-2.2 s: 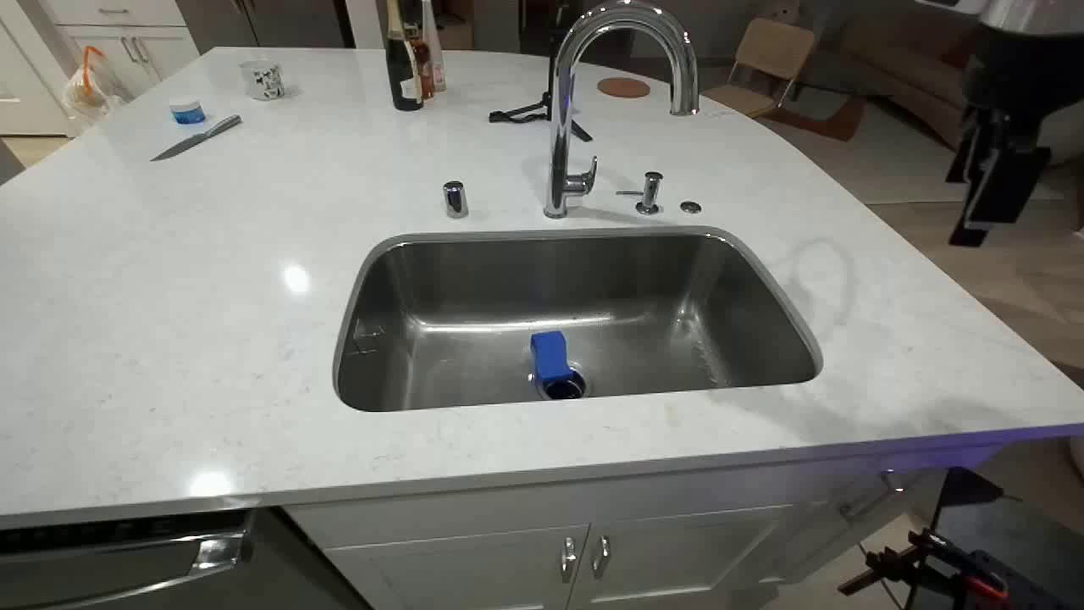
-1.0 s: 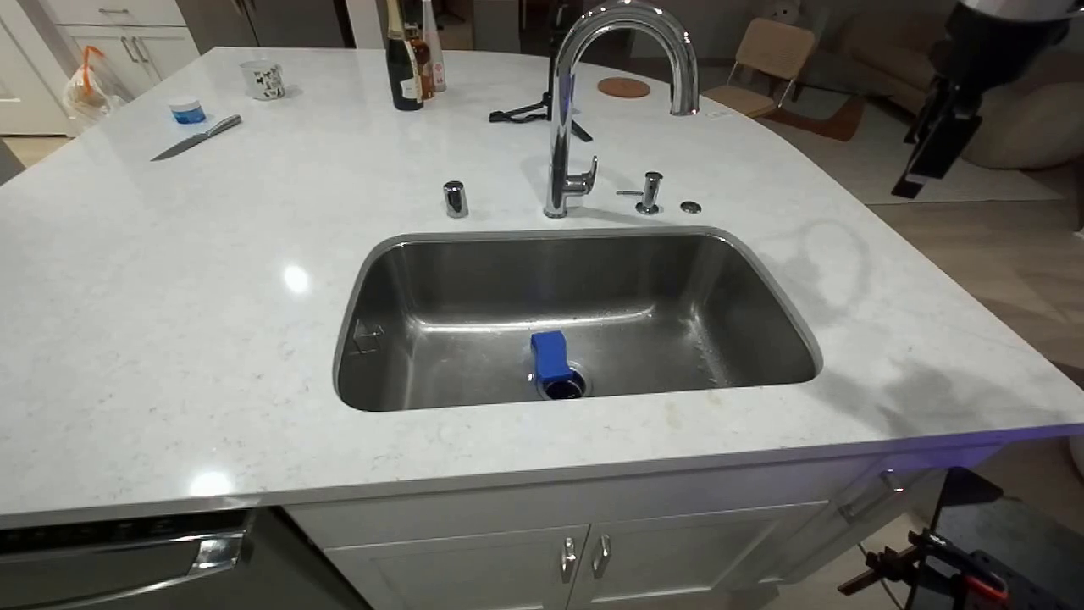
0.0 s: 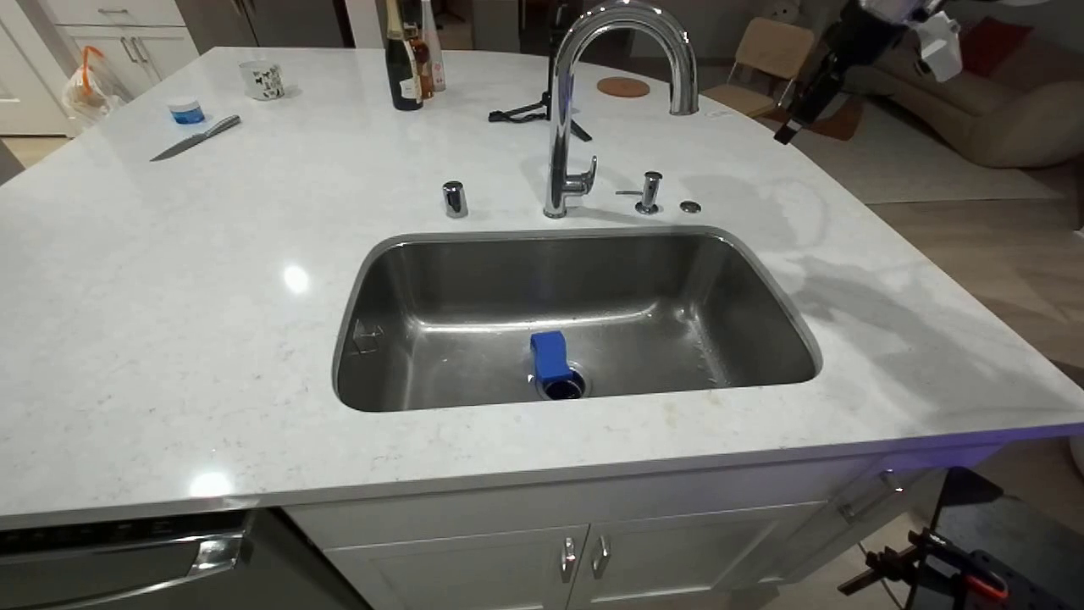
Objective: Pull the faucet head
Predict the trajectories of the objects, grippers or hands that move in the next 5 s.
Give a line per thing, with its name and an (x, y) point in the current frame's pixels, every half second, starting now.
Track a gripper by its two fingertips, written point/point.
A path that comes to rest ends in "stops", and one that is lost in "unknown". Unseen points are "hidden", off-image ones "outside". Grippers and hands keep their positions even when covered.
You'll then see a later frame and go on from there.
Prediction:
gripper: (790, 113)/(780, 138) (756, 98)/(753, 124) (736, 97)/(739, 120) (720, 90)/(727, 106) (714, 69)/(721, 87) (713, 73)/(720, 90) (719, 53)/(722, 71) (710, 58)/(715, 76) (682, 82)/(681, 103) (674, 76)/(666, 98) (666, 80)/(662, 89)

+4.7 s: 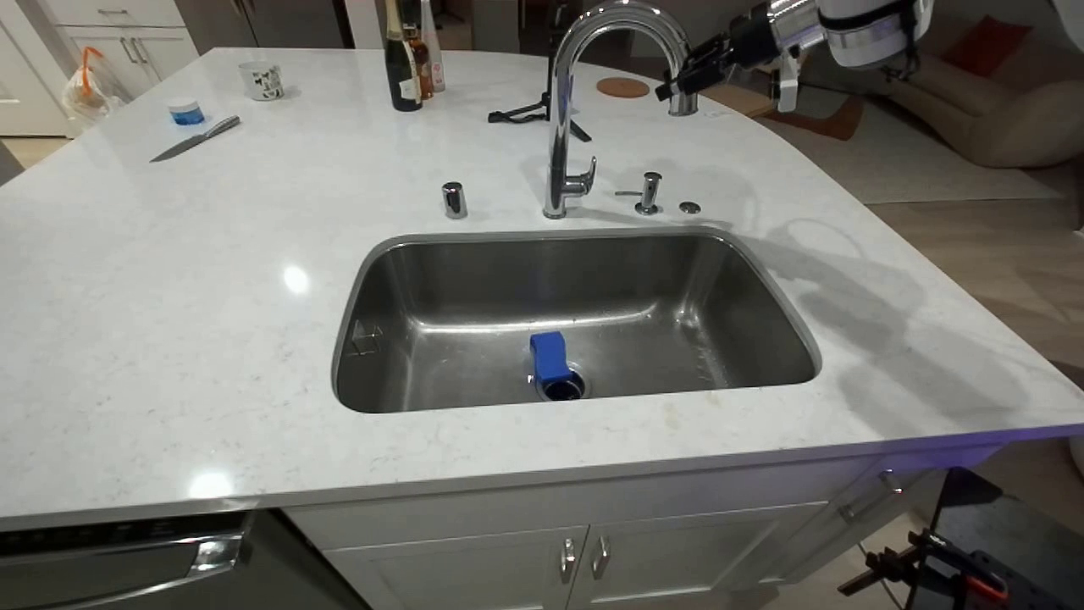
chrome faucet spray head: (683, 80) (686, 80) (704, 80) (723, 81) (741, 88) (753, 107) (769, 121) (776, 136) (765, 148) (755, 159) (739, 164)
gripper: (667, 77)/(660, 95) (664, 84)/(661, 89) (665, 90)/(664, 91) (701, 100)/(701, 100) (720, 110)/(720, 111) (732, 133)/(732, 133) (758, 149)/(758, 149) (767, 167)/(766, 167) (747, 177)/(747, 177) (734, 185)/(734, 185) (716, 190)/(716, 190)

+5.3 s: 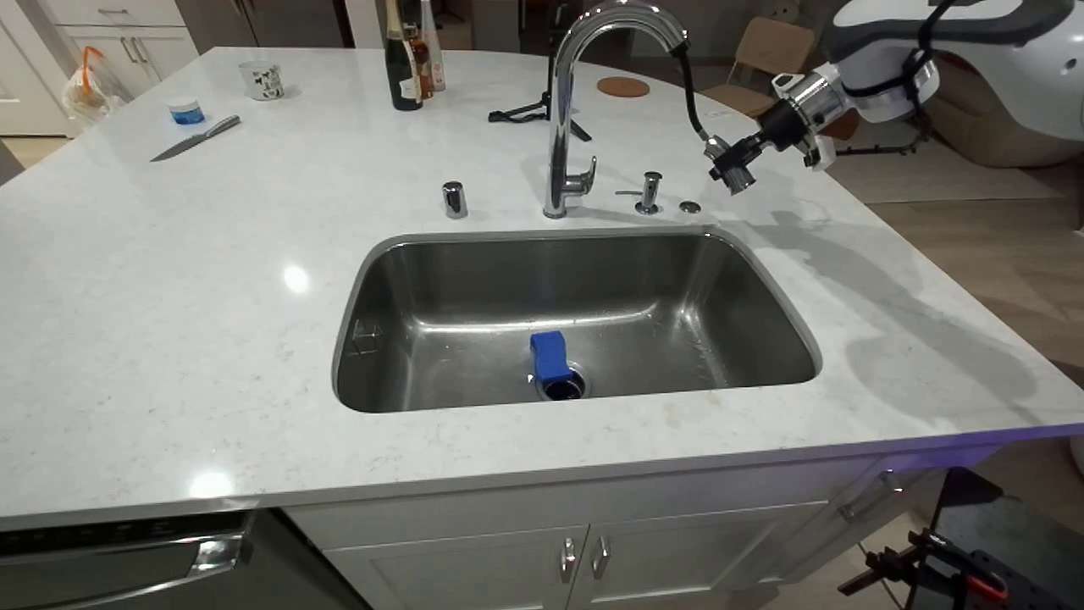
chrome faucet spray head: (728, 164) (728, 172) (728, 175) (728, 175) (720, 173) (704, 171) (675, 168) (662, 167) (668, 165) stops
gripper: (704, 184)/(704, 184) (706, 191)/(705, 191) (707, 192)/(706, 191) (707, 192)/(706, 191) (706, 192)/(705, 192) (703, 188)/(702, 189) (729, 181)/(736, 183) (770, 171)/(777, 177) (798, 165)/(800, 181) (764, 163)/(758, 181) (729, 194)/(713, 214)

